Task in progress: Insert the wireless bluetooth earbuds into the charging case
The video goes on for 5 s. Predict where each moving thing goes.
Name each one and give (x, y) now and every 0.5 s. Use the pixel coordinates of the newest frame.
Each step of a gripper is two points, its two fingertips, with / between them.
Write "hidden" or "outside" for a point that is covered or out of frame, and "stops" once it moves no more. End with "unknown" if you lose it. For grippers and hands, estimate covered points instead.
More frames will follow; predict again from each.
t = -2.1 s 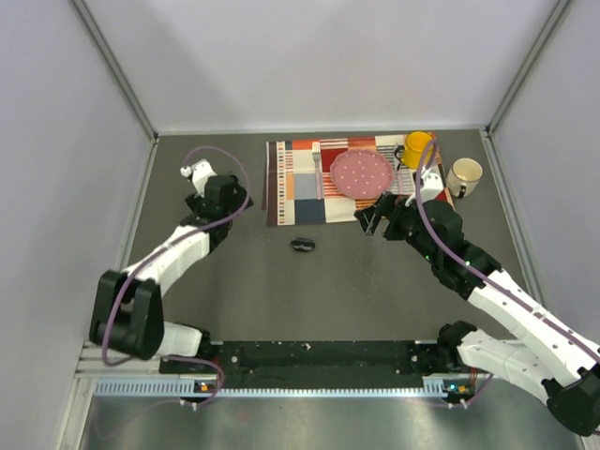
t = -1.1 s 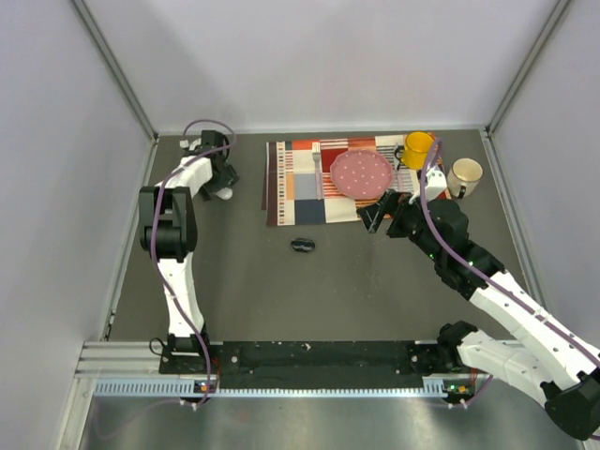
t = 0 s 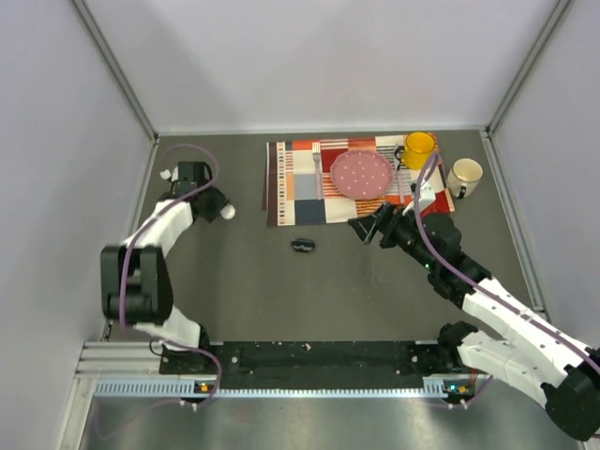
white charging case: (226, 211) (239, 221) (250, 229) (250, 229) (251, 229) (251, 228) (263, 227) (279, 228) (315, 245) (330, 267) (328, 269)
robot's left gripper: (220, 211)/(228, 203) (239, 221)/(245, 213) (243, 228)/(248, 220) (246, 229)/(250, 221) (247, 230)/(251, 222) (246, 230)/(251, 222) (246, 234)/(255, 217) (239, 227)/(260, 217) (282, 241)/(291, 270) (294, 257)/(293, 293) (307, 248)/(305, 278)
robot's right gripper: (349, 219)/(370, 219) (307, 255)/(324, 247) (272, 254)/(289, 242) (252, 240)/(268, 229) (245, 242)/(259, 233) (249, 235)/(254, 232) (250, 234)/(254, 231) (286, 230)/(289, 227) (328, 241)/(329, 236) (337, 270)/(337, 264) (333, 278)/(333, 271)

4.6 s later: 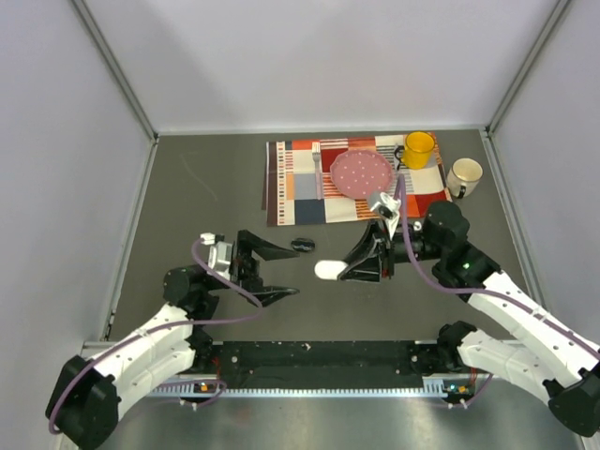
white charging case: (330, 270) (327, 269) (326, 264) (325, 263) (325, 262) (325, 262) (317, 261) (303, 260) stops
robot's left gripper: (298, 254)/(298, 288) (311, 251)/(309, 279) (319, 257)/(317, 275) (325, 257)/(325, 271) (328, 260)/(327, 269) (329, 260)/(328, 269) (324, 259)/(325, 268) (303, 255)/(306, 266) (304, 256)/(307, 266) (305, 255)/(308, 265) (308, 263)/(310, 274)
robot's right gripper: (337, 273)/(336, 268) (333, 274)/(333, 267) (332, 269)/(331, 262) (331, 269)/(331, 262) (331, 269)/(331, 261) (331, 268)/(330, 261) (331, 267)/(334, 241) (325, 257)/(334, 236) (313, 263)/(323, 243) (312, 259)/(323, 240) (312, 249)/(324, 233)

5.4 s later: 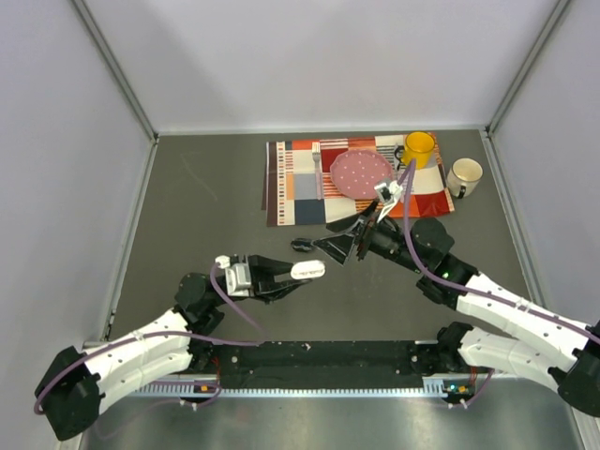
white charging case: (307, 270) (305, 264) (302, 259) (299, 254) stops
robot's left gripper: (309, 267)/(310, 277) (304, 256)/(308, 265) (303, 255)/(307, 264) (301, 254)/(305, 264) (300, 254)/(304, 264) (301, 253)/(304, 263) (295, 240)/(306, 265) (301, 249)/(304, 258) (299, 246)/(305, 259) (298, 243)/(306, 260) (296, 242)/(305, 260)
robot's right gripper: (313, 239)/(327, 224) (318, 258)/(327, 237) (313, 257)/(320, 246) (303, 251)/(305, 250) stops

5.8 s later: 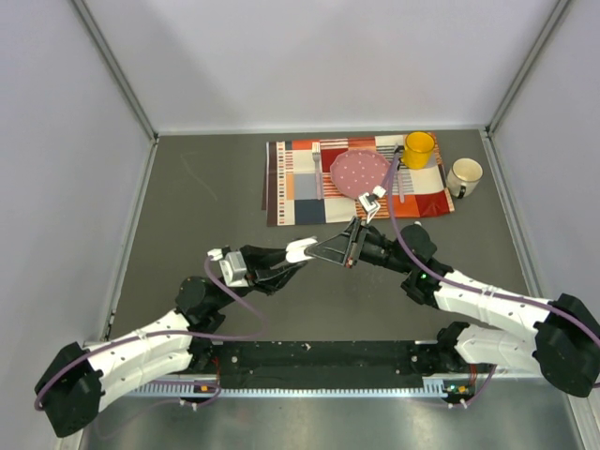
white charging case: (301, 250) (297, 248) (292, 247) (283, 251) stops
robot's left gripper: (300, 248)/(305, 259) (301, 247)/(305, 257) (292, 246)/(297, 255) (278, 249)/(283, 259) stops
robot's right gripper: (306, 250)/(307, 250) (306, 249)/(307, 249) (325, 244)/(333, 242) (411, 232)/(419, 236) (413, 251)/(416, 254) (411, 244)/(414, 247) (414, 236)/(416, 238) (415, 235)/(416, 236) (413, 236)/(413, 236) (411, 236)/(418, 245) (405, 227)/(409, 235)

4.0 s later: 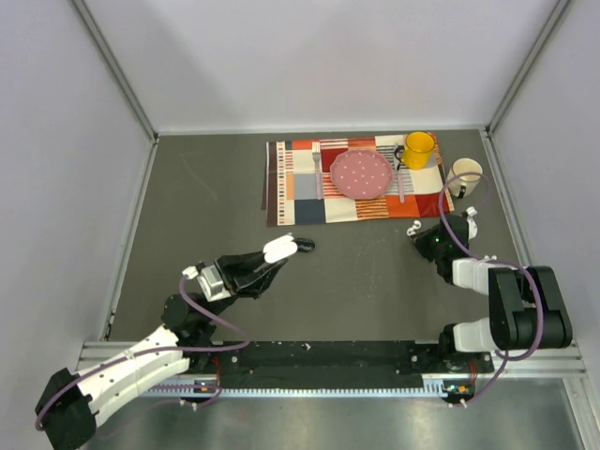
white charging case: (279, 248) (279, 248) (279, 248) (279, 248) (278, 247) (277, 247) (277, 247) (277, 247) (283, 247) (288, 240) (283, 234)
white earbud: (417, 224) (418, 225) (419, 223) (419, 223) (419, 223) (419, 223) (414, 223) (413, 220) (394, 210) (349, 226) (303, 248)
robot's left gripper: (280, 248)/(286, 257) (279, 247)/(285, 256) (279, 247)/(285, 256) (279, 247)/(285, 255) (277, 246)/(283, 255) (277, 246)/(283, 255) (277, 246)/(283, 255) (278, 246)/(283, 255) (282, 245)/(288, 253) (284, 239)/(291, 247) (280, 232)/(287, 239)
robot's right gripper: (412, 237)/(412, 237) (411, 236)/(417, 246) (405, 227)/(408, 234) (420, 237)/(421, 239) (425, 231)/(429, 237) (421, 224)/(423, 228) (418, 220)/(419, 222) (417, 219)/(417, 219) (395, 210)/(395, 210) (348, 225)/(348, 225) (306, 247)/(306, 247)

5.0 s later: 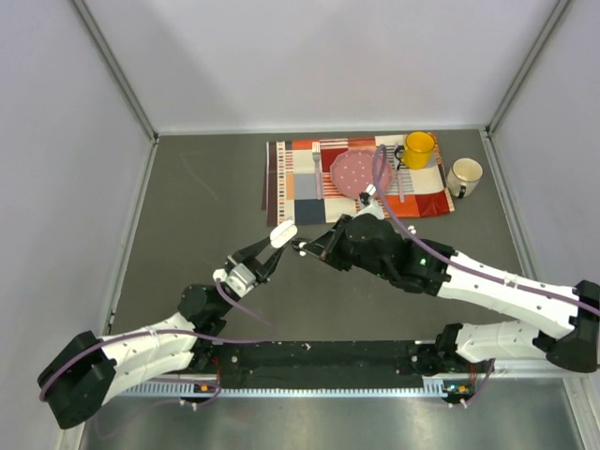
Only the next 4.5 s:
white earbud: (302, 248) (294, 240) (287, 237) (282, 236) stops
robot's right gripper: (306, 247)/(306, 247) (297, 238)/(297, 238) (288, 239)/(288, 239) (284, 236)/(284, 236) (281, 235)/(282, 236) (279, 233)/(283, 236) (279, 234)/(281, 236) (280, 236)/(282, 236) (283, 235)/(284, 236) (286, 237)/(286, 237)

